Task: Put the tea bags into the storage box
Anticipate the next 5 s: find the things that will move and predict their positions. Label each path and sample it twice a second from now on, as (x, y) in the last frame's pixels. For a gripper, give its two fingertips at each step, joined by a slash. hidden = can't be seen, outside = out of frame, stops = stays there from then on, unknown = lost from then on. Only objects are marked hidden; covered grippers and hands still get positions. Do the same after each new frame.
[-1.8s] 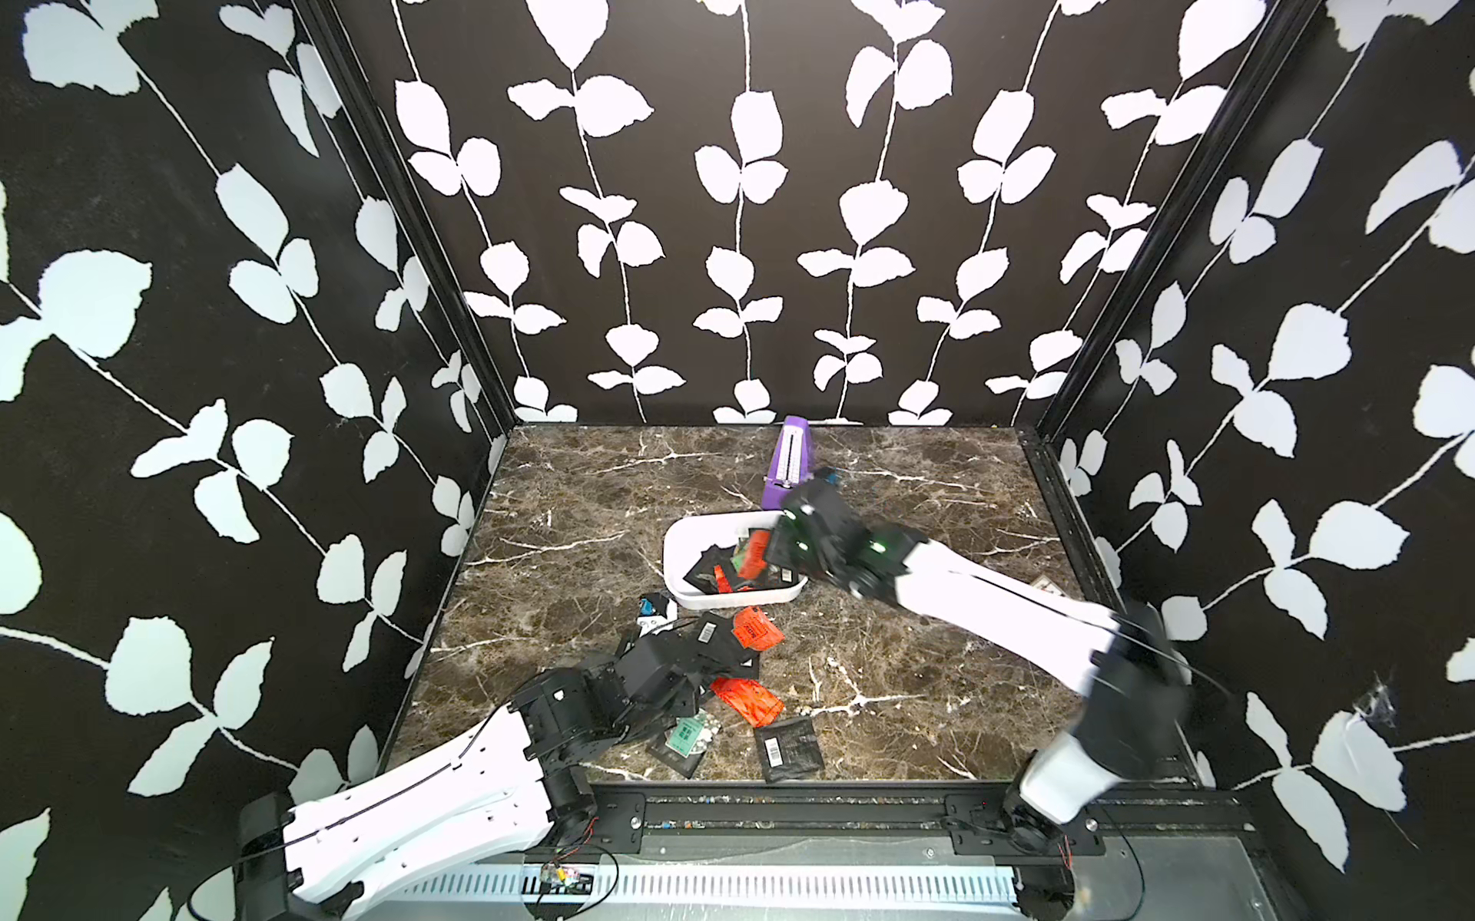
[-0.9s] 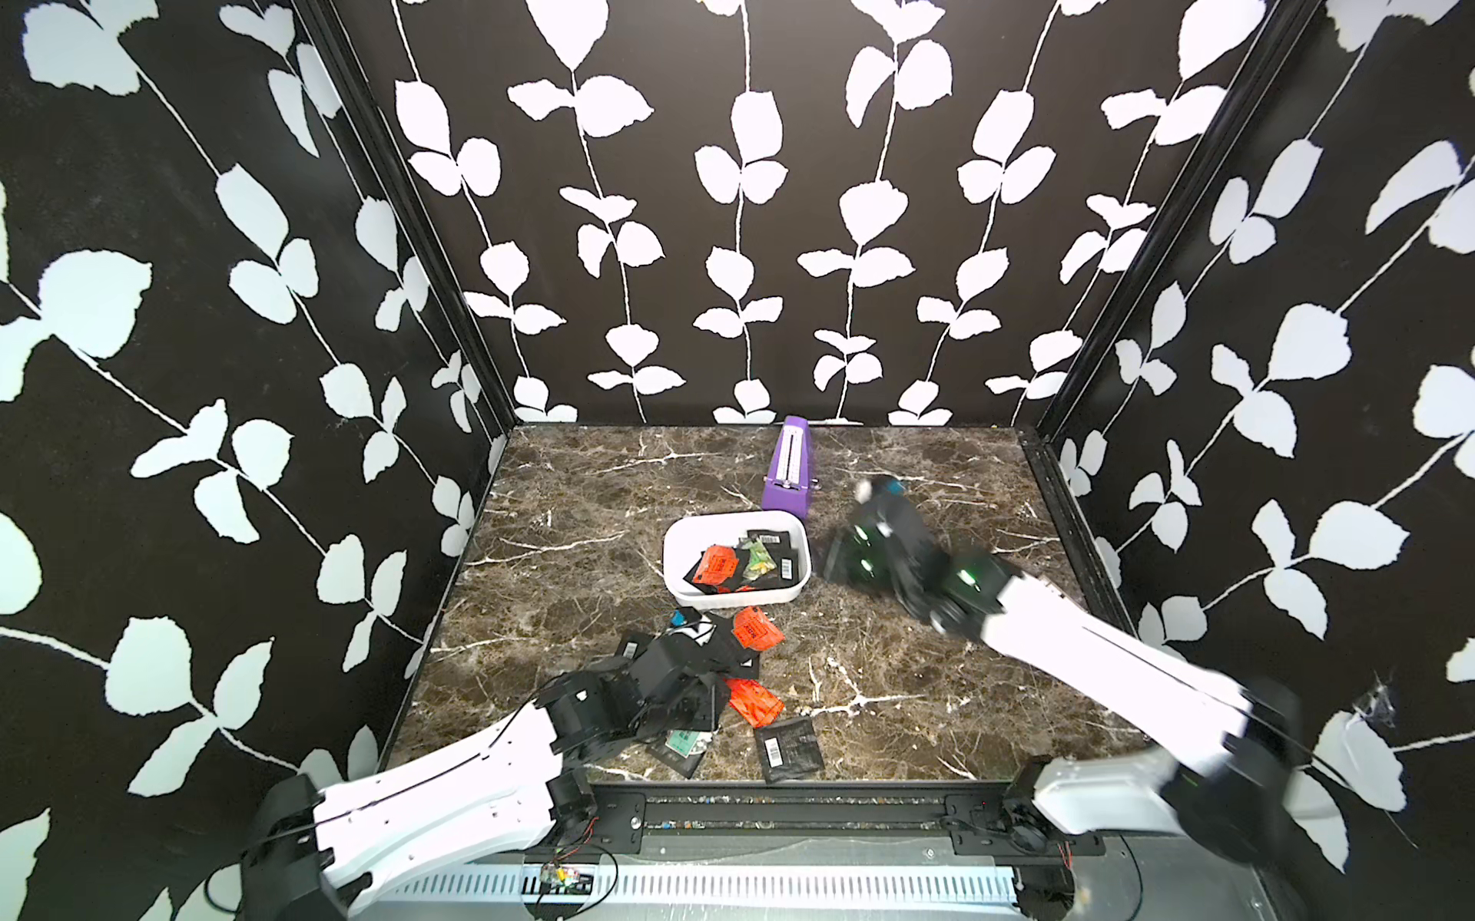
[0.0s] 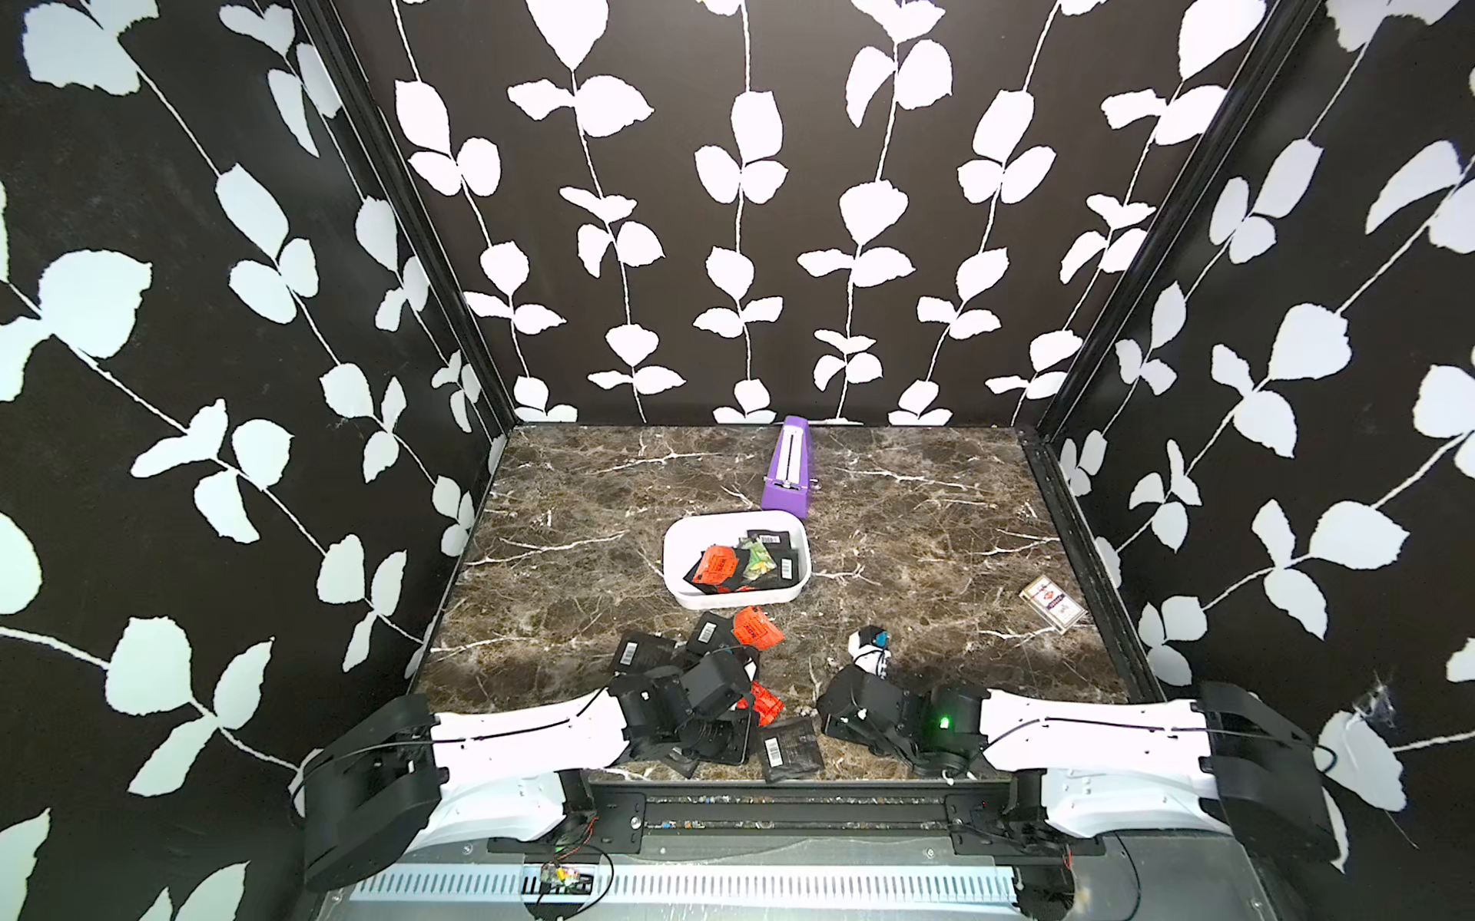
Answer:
black tea bag with barcode: (788, 751) (788, 751) (788, 750) (790, 749) (790, 746) (805, 735) (814, 672) (793, 601) (742, 566) (728, 562) (713, 557)
left gripper: (756, 728)/(747, 760) (767, 730)/(761, 760) (772, 730)/(765, 758) (774, 732)/(767, 759) (777, 734)/(767, 760) (775, 711)/(766, 739) (756, 680)/(746, 708) (725, 664)/(714, 688) (708, 672)/(696, 695) stops
right gripper: (818, 707)/(823, 732) (814, 721)/(818, 748) (808, 726)/(815, 751) (801, 729)/(808, 753) (795, 734)/(800, 744) (811, 725)/(814, 734) (822, 664)/(824, 673) (802, 590)/(804, 599) (749, 553)/(751, 562) (753, 543)/(758, 557) (757, 533)/(765, 552)

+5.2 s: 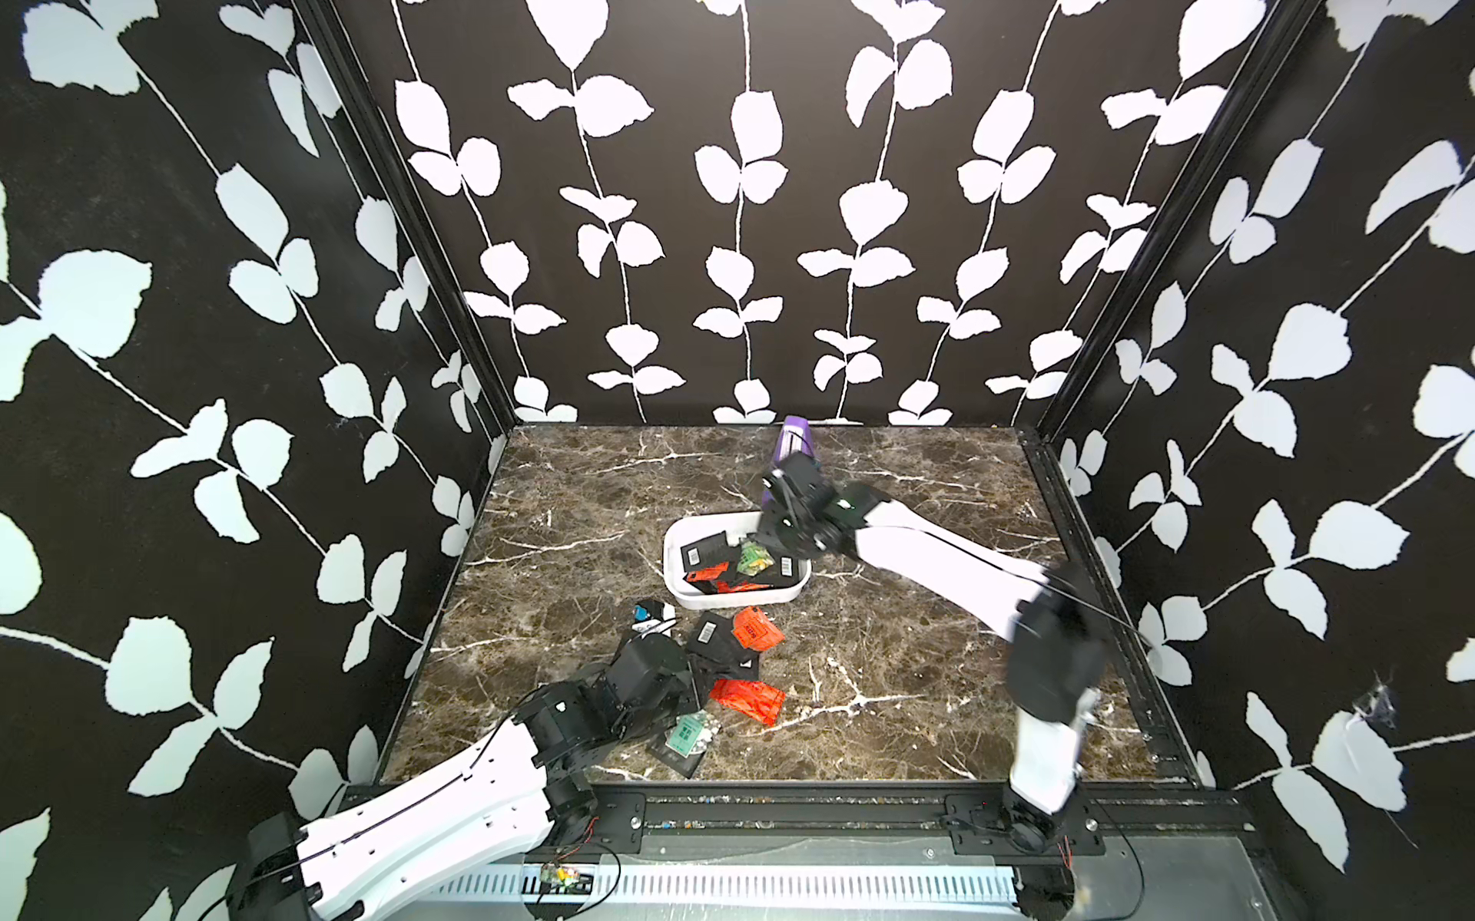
red foil tea bag: (747, 700) (747, 700) (747, 700) (747, 700) (747, 698) (747, 698) (761, 649) (776, 601) (784, 561) (762, 558) (752, 557)
left gripper: (708, 679)/(696, 702) (721, 676)/(712, 701) (735, 673)/(727, 700) (740, 674)/(733, 700) (737, 679)/(730, 703) (735, 682)/(728, 705) (720, 682)/(711, 705) (704, 682)/(694, 706) (691, 682)/(680, 708) (690, 687)/(678, 712) (716, 670)/(705, 695)
right gripper: (758, 530)/(767, 550) (760, 596)/(767, 617) (762, 661)/(767, 684) (759, 677)/(765, 700) (761, 680)/(767, 701) (761, 693)/(763, 702) (775, 643)/(777, 652) (789, 593)/(791, 602) (796, 548)/(799, 559) (776, 527)/(783, 545) (784, 553)/(794, 575)

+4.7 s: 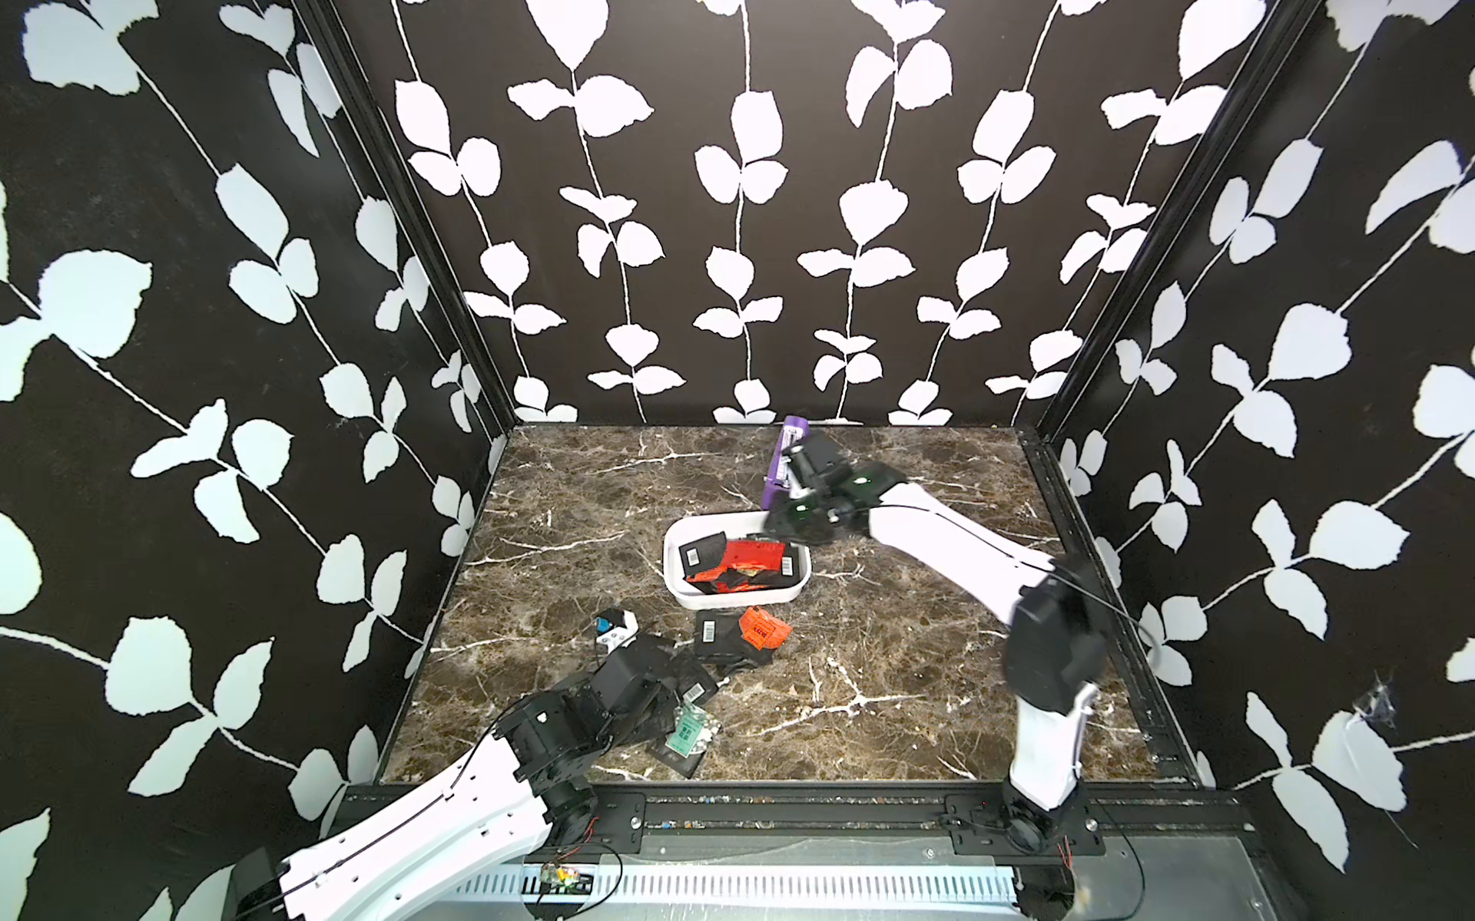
black tea bag with orange label: (763, 631) (766, 631) (767, 631) (767, 631) (767, 632) (765, 634) (763, 636) (763, 637) (780, 639) (786, 650) (788, 656)
left gripper: (689, 688)/(678, 714) (734, 658)/(724, 682) (761, 637)/(753, 660) (764, 633)/(757, 656) (763, 635)/(756, 658) (758, 638)/(751, 661) (757, 638)/(750, 661) (749, 638)/(742, 661) (721, 643)/(713, 668) (712, 659)/(703, 683) (749, 655)/(741, 679)
right gripper: (767, 518)/(777, 539) (795, 577)/(805, 599) (801, 619)/(813, 641) (783, 630)/(794, 651) (777, 634)/(786, 655) (772, 636)/(780, 655) (773, 640)/(776, 649) (780, 638)/(782, 647) (795, 602)/(797, 612) (801, 592)/(808, 610) (818, 625)/(827, 648)

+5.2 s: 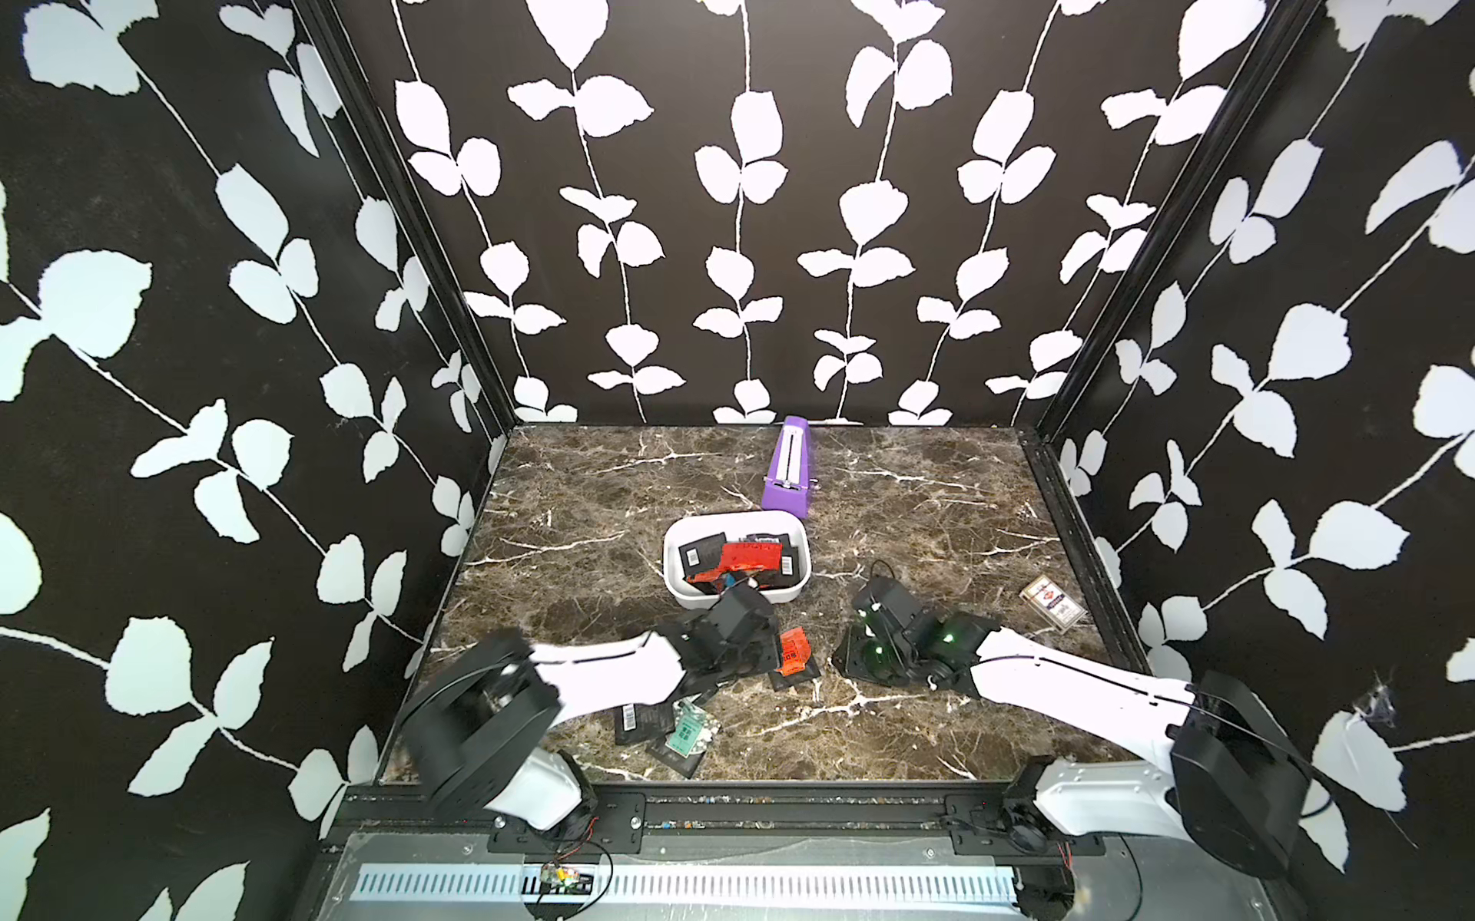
black tea bag with orange label: (790, 656) (793, 656) (797, 652) (797, 652) (797, 652) (805, 646) (779, 561) (763, 546) stops
left gripper: (781, 645)/(774, 668) (786, 642)/(779, 665) (788, 642)/(781, 665) (788, 648)/(783, 669) (788, 649)/(784, 670) (784, 639)/(778, 664) (722, 646)/(713, 671) (699, 664)/(690, 689) (692, 661)/(683, 686) (692, 652)/(684, 677) (693, 647)/(686, 670)
right gripper: (832, 652)/(841, 675) (823, 652)/(832, 675) (815, 658)/(822, 679) (810, 659)/(815, 677) (809, 663)/(812, 673) (817, 651)/(819, 660) (794, 567)/(796, 577) (772, 533)/(779, 551) (776, 560)/(784, 583) (762, 594)/(770, 616) (733, 618)/(742, 639)

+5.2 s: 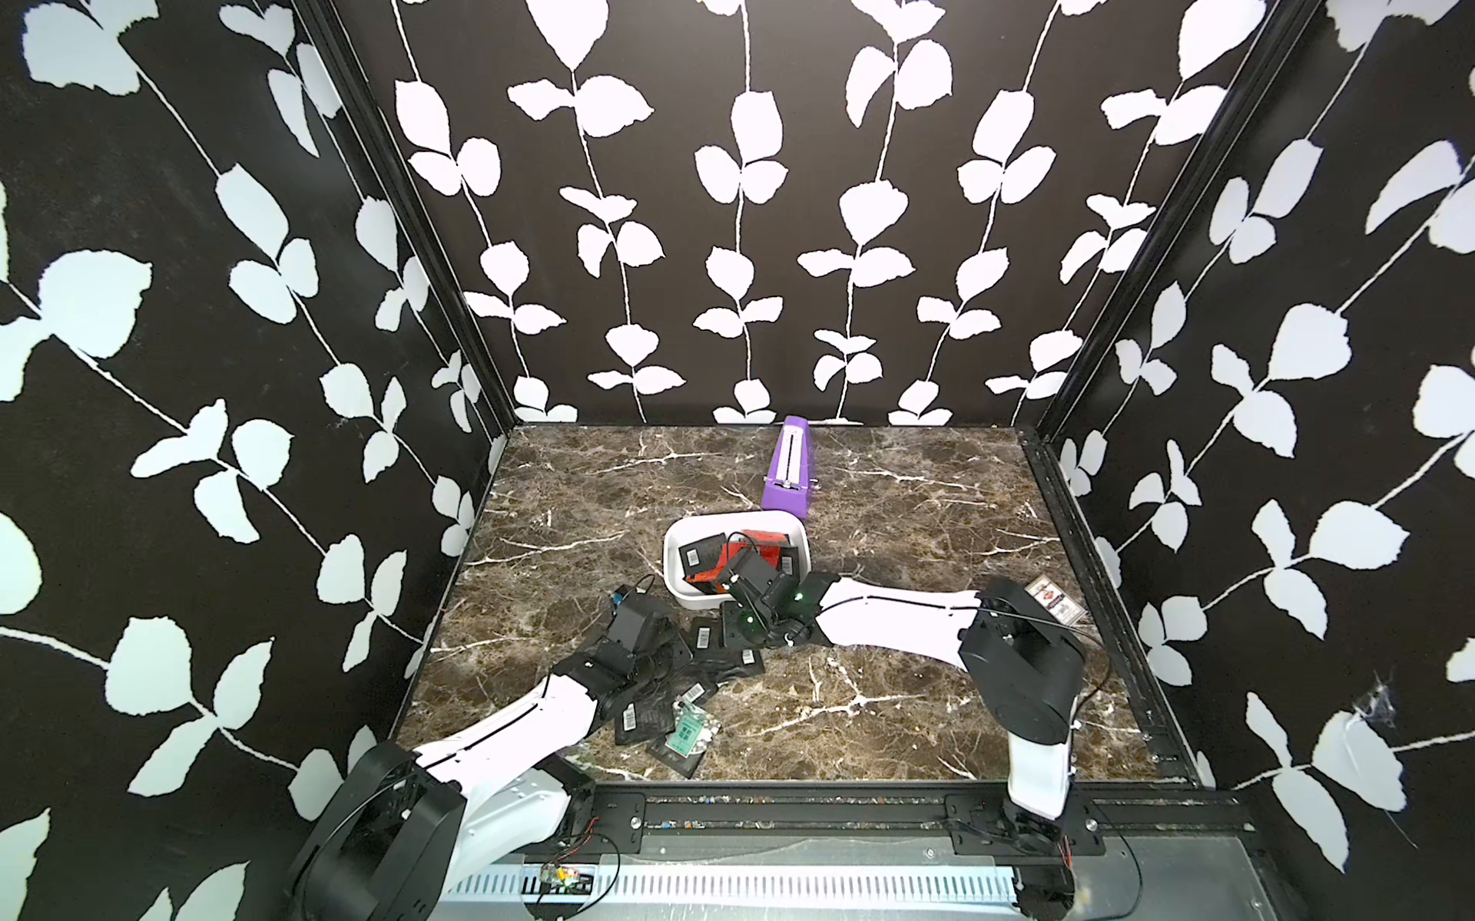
black tea bag with yellow label: (719, 642) (719, 642) (718, 640) (717, 637) (717, 635) (716, 634) (714, 634) (718, 608) (739, 562) stops
left gripper: (694, 645)/(687, 668) (694, 645)/(687, 668) (696, 644)/(690, 665) (699, 642)/(695, 659) (700, 641)/(698, 653) (696, 640)/(695, 649) (689, 642)/(689, 651) (696, 606)/(696, 615) (734, 540)/(734, 549) (722, 543)/(721, 553) (708, 545)/(705, 561)
right gripper: (724, 626)/(733, 647) (722, 628)/(731, 649) (721, 632)/(731, 653) (721, 635)/(731, 659) (722, 635)/(731, 659) (727, 634)/(736, 657) (747, 625)/(753, 651) (780, 620)/(784, 648) (802, 624)/(807, 652) (798, 627)/(803, 654) (789, 630)/(794, 657)

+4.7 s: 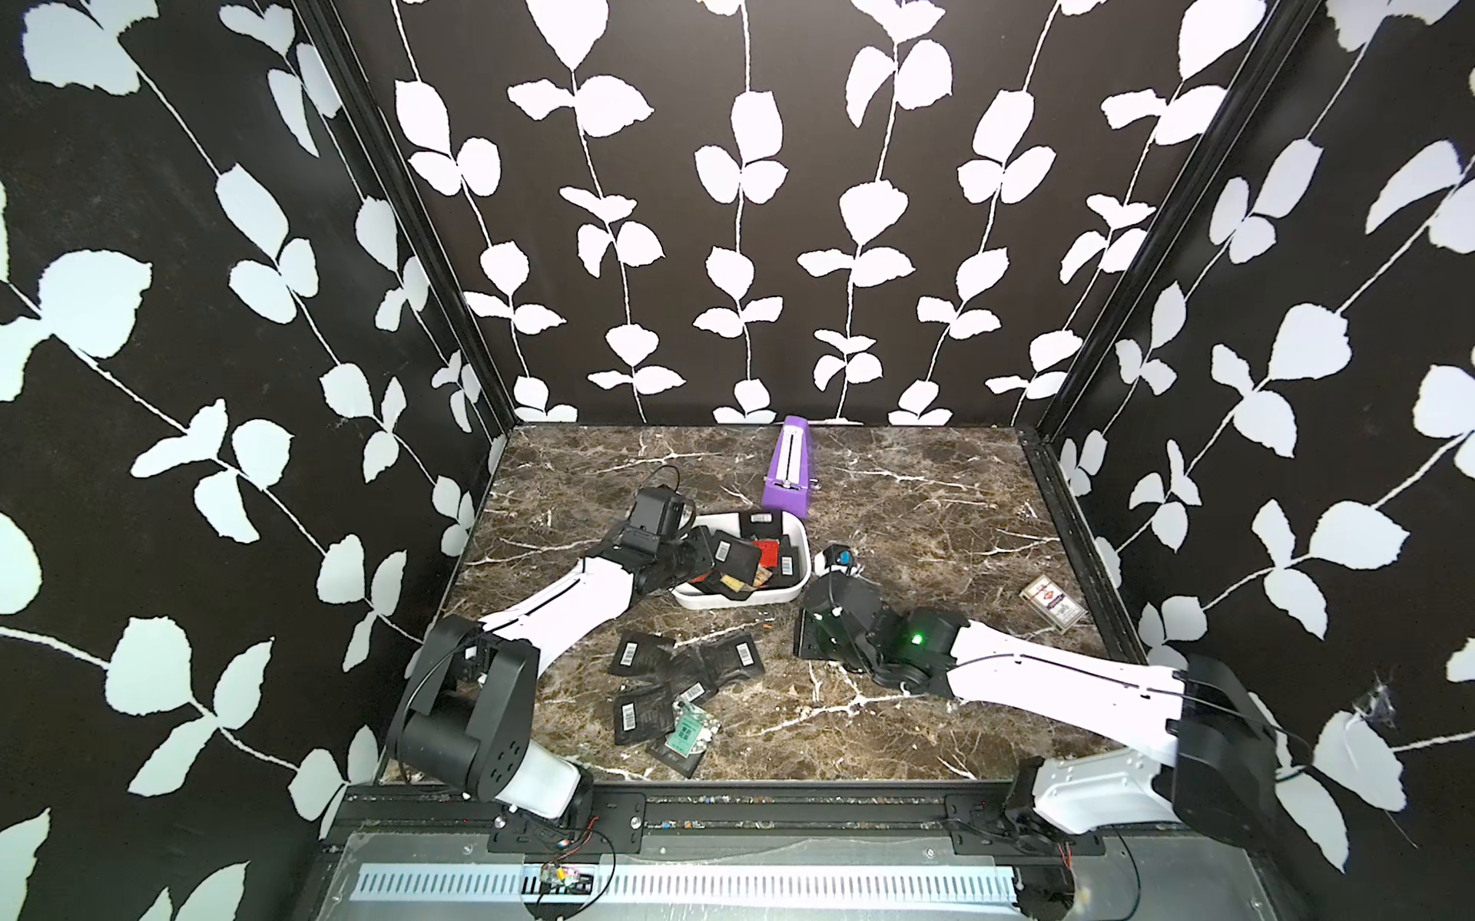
black tea bag with barcode: (733, 659) (733, 659) (733, 659) (733, 659) (732, 659) (730, 659) (728, 659) (726, 658) (726, 656) (728, 645) (737, 610)
left gripper: (717, 548)/(714, 557) (703, 543)/(699, 564) (689, 534)/(687, 562) (661, 619)/(666, 645) (661, 656)/(664, 682) (675, 667)/(674, 692) (694, 666)/(693, 689) (711, 666)/(709, 685) (715, 668)/(716, 677) (711, 648)/(713, 658) (714, 608)/(717, 617)
right gripper: (795, 629)/(800, 656) (785, 630)/(789, 658) (779, 631)/(784, 659) (767, 633)/(771, 660) (750, 637)/(756, 663) (735, 643)/(742, 666) (737, 647)/(743, 670) (737, 649)/(744, 672) (739, 648)/(746, 672) (759, 643)/(766, 669) (818, 638)/(825, 663)

